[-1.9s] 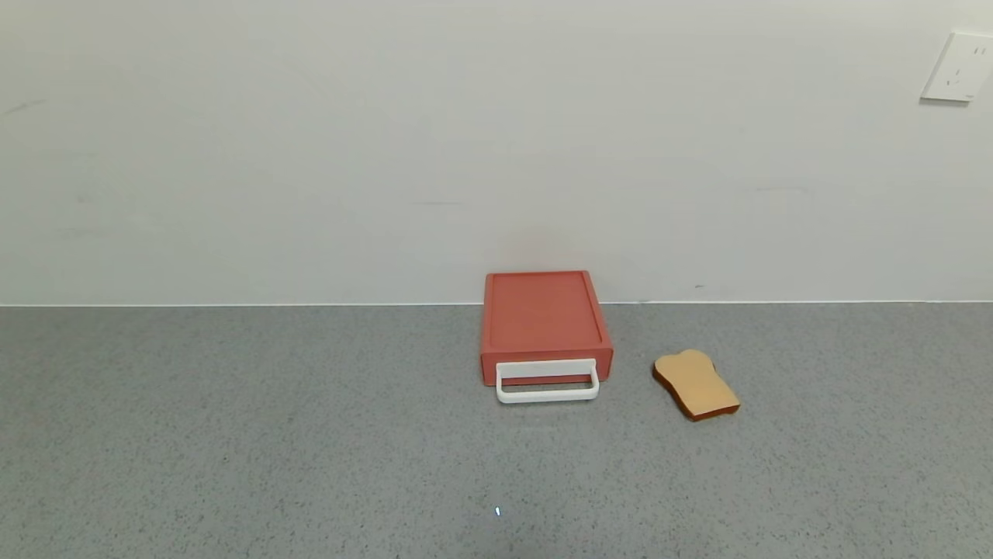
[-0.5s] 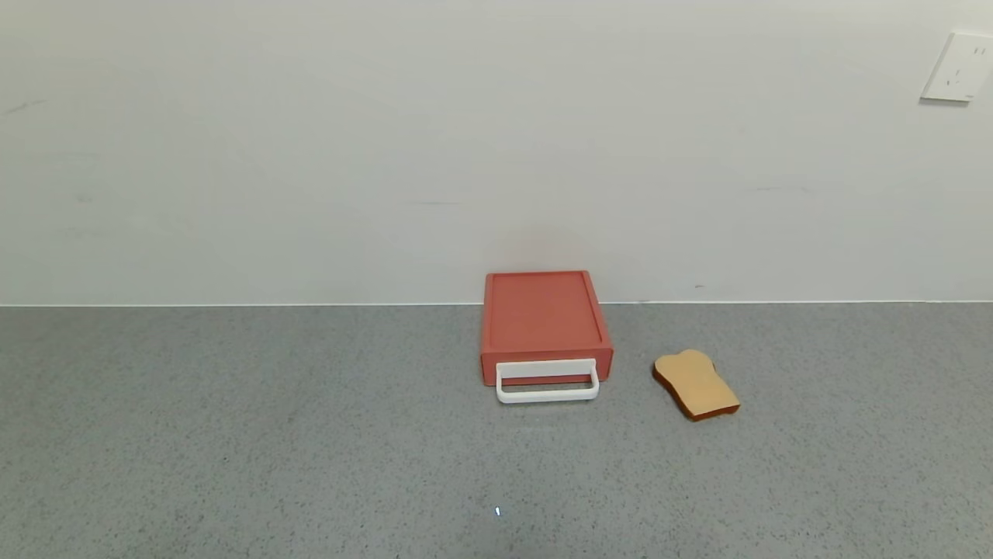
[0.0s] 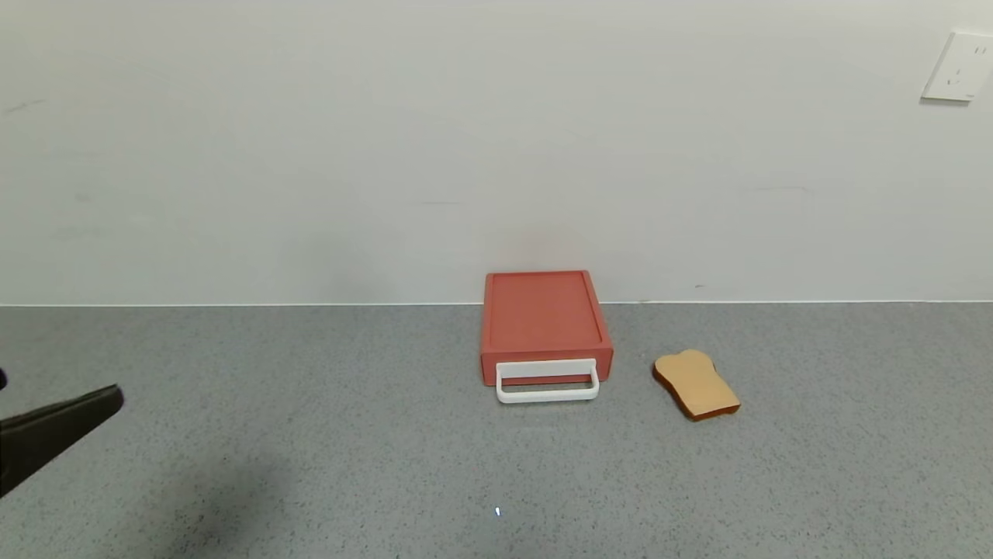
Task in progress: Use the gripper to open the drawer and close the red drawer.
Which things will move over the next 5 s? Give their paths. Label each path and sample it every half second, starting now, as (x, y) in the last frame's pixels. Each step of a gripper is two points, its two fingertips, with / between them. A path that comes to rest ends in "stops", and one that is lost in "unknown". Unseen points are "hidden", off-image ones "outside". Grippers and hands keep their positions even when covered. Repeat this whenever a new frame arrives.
robot's left gripper: (26, 393)/(136, 411) (194, 302)/(279, 304) (354, 316)/(430, 305) (449, 337)/(522, 331) (508, 347)/(553, 343) (557, 350)/(561, 349) (563, 363)/(567, 365) (571, 370)/(574, 373) (595, 374)/(597, 376) (591, 379)/(592, 382) (581, 377)/(583, 380)

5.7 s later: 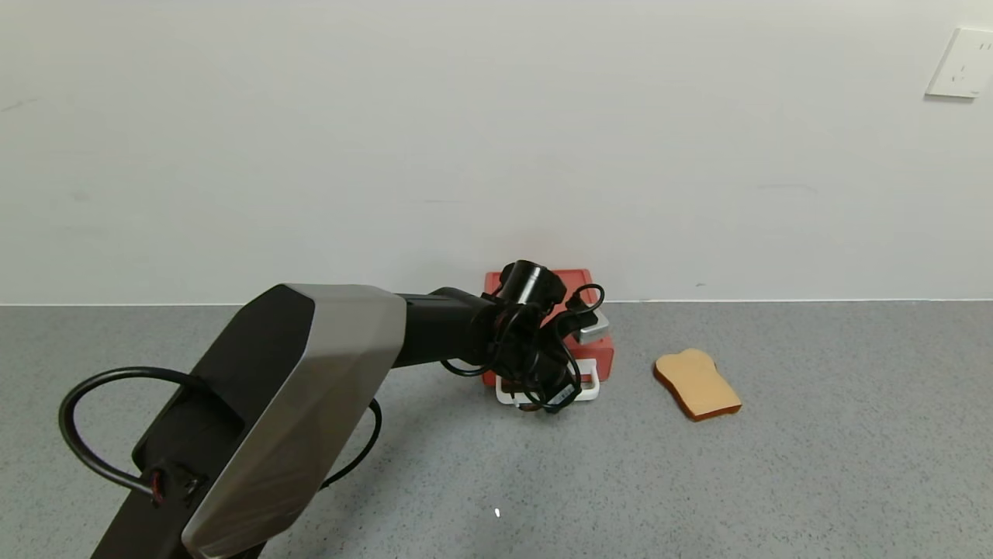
red drawer with white handle: (545, 337) (545, 343) (546, 349) (546, 355) (548, 366) (549, 377) (550, 385) (551, 398) (552, 407) stops
robot's left gripper: (573, 388)/(575, 390) (569, 398)/(571, 401) (568, 404)/(569, 407) (569, 411)/(570, 414) (568, 428)/(570, 431) (571, 443)/(573, 446) (570, 457)/(573, 460) (569, 469)/(571, 472) (570, 483)/(573, 486) (572, 491)/(574, 494) (571, 497)/(574, 500)

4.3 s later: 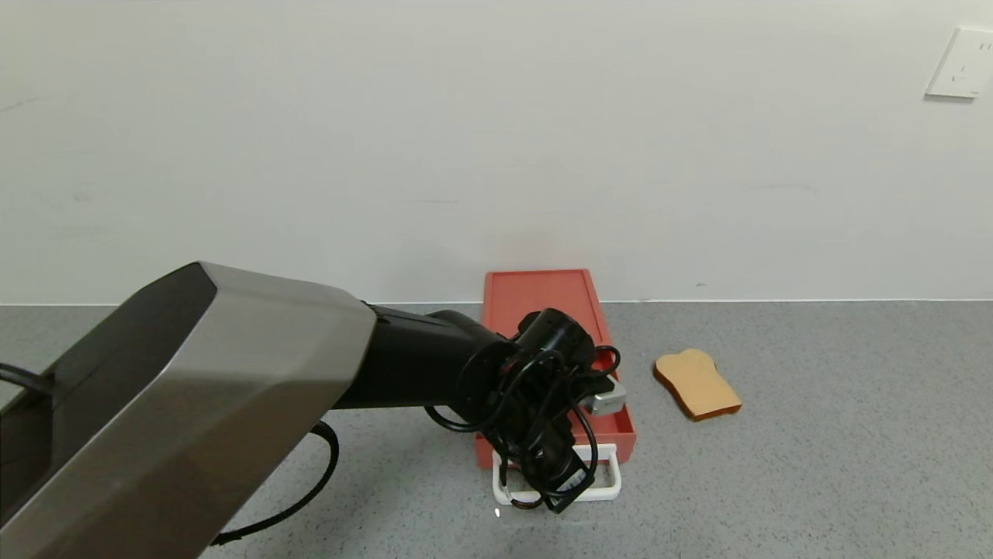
robot's left gripper: (571, 487)/(573, 490) (571, 493)/(574, 497) (571, 507)/(573, 511) (575, 507)/(577, 511) (573, 501)/(576, 505) (518, 449)/(522, 452) (419, 395)/(423, 396) (399, 374)/(403, 375) (396, 377)/(400, 378) (429, 382)/(434, 383) (469, 411)/(474, 411)

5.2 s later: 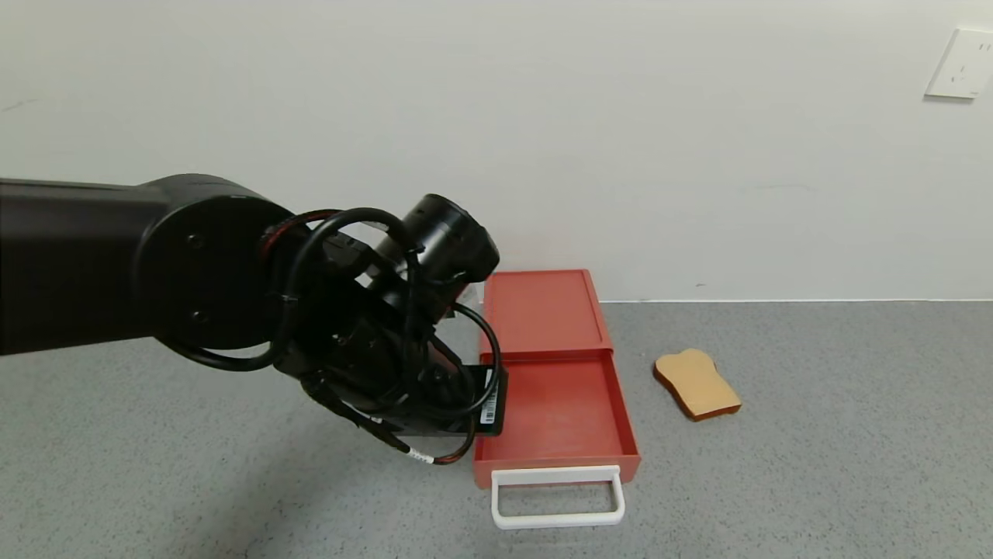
red drawer with white handle: (555, 427) (555, 427) (555, 427) (555, 427) (555, 427) (555, 425) (554, 416) (553, 406) (552, 395) (550, 381) (548, 366)
robot's left gripper: (480, 436)/(485, 436) (504, 469)/(509, 469) (517, 536)/(523, 537) outside outside (554, 556)/(559, 557) (554, 536)/(559, 536) (552, 515)/(557, 515) (549, 491)/(554, 491) (546, 471)/(550, 471) (543, 449)/(547, 449)

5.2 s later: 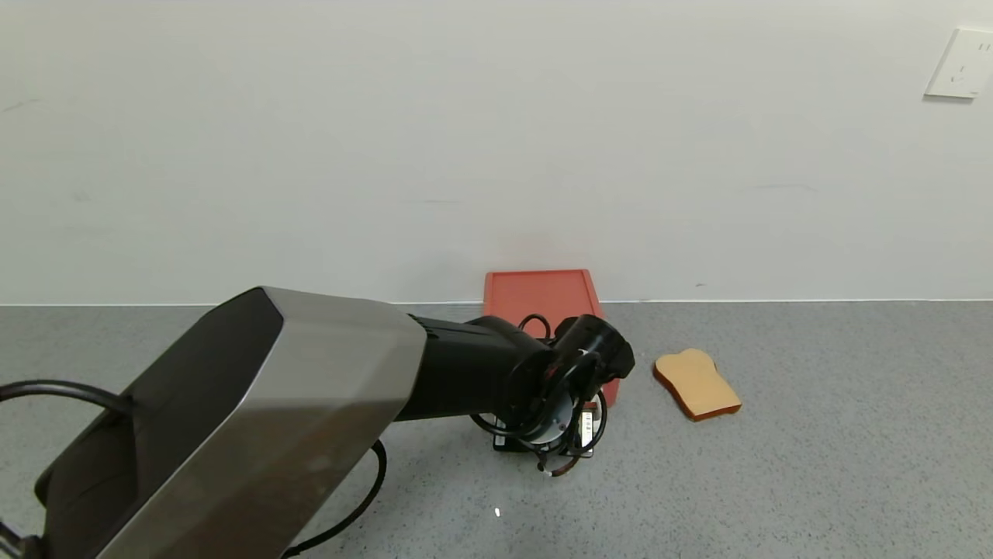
red drawer with white handle: (548, 360) (546, 350) (545, 340) stops
robot's left gripper: (544, 442)/(547, 443) (543, 427)/(546, 427) (542, 412)/(545, 413) (539, 406)/(543, 406) (531, 420)/(535, 421) (512, 400)/(516, 401) (433, 362)/(464, 366) (383, 339)/(442, 347) (317, 339)/(380, 353) (243, 359)/(312, 386) (141, 384)/(223, 420)

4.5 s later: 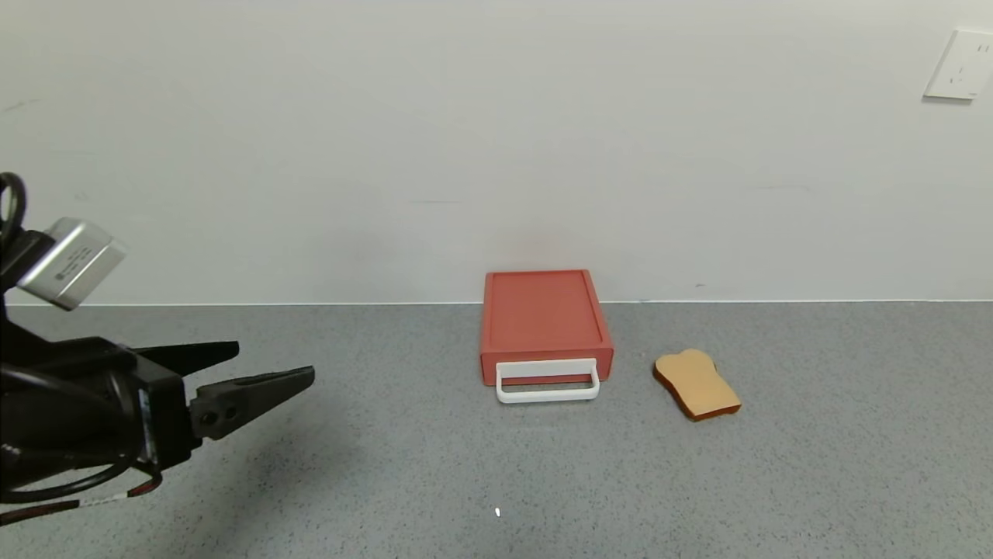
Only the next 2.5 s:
robot's left gripper: (249, 357)/(317, 384) (149, 382)/(231, 418) (14, 442)/(119, 483) outside outside outside

